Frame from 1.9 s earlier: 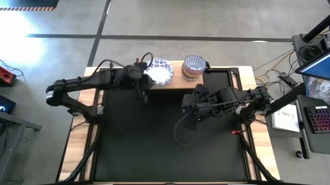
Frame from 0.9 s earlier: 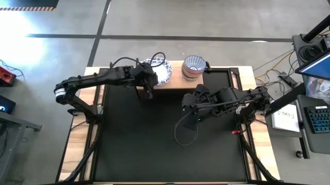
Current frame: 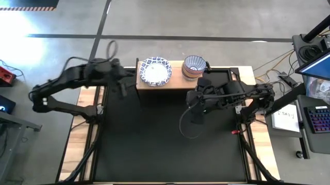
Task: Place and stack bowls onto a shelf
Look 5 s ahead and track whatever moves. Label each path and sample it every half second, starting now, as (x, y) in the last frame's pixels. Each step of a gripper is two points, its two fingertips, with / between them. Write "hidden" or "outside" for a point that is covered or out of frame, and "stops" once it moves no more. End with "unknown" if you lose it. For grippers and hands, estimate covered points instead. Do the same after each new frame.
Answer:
robot's left gripper: (135, 75)/(137, 82) (119, 84)/(120, 91) (125, 94)/(125, 101) (131, 97)/(131, 103) (132, 100)/(133, 106) (134, 101)/(134, 106) (136, 102)/(136, 108) stops
robot's right gripper: (187, 105)/(189, 95) (198, 99)/(200, 90) (202, 104)/(205, 96) (202, 108)/(204, 100) (200, 111)/(202, 104) stops

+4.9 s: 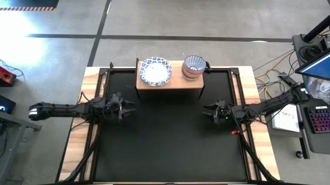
robot's left gripper: (136, 104)/(136, 110) (131, 100)/(131, 106) (129, 99)/(129, 104) stops
robot's right gripper: (201, 112)/(202, 106) (202, 111)/(203, 105) (208, 104)/(208, 99) (216, 85)/(218, 81) (225, 74)/(228, 72) stops

